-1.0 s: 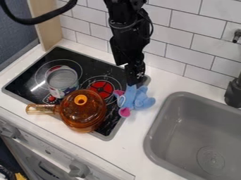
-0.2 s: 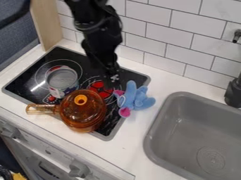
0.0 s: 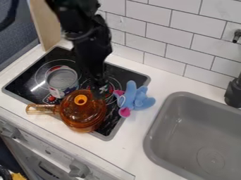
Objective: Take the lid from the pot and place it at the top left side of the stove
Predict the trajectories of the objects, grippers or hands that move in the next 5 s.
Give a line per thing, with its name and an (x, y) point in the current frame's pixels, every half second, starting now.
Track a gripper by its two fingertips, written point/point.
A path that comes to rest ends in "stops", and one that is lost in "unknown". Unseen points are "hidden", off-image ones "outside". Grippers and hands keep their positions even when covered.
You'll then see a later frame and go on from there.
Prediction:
amber transparent pot lid: (83, 107) (83, 107) (83, 107) (83, 102) (83, 98) (76, 87) (66, 73) (55, 58) (58, 58) (60, 59) (60, 59)
black robot gripper: (84, 78)/(98, 99) (68, 98)/(78, 118) (75, 101)/(80, 114) (75, 96)/(81, 107) (76, 91)/(83, 101) (70, 81)/(77, 89) (59, 68)/(67, 74) (48, 54)/(56, 58) (49, 53)/(60, 57) (48, 53)/(65, 58) (47, 49)/(65, 56)

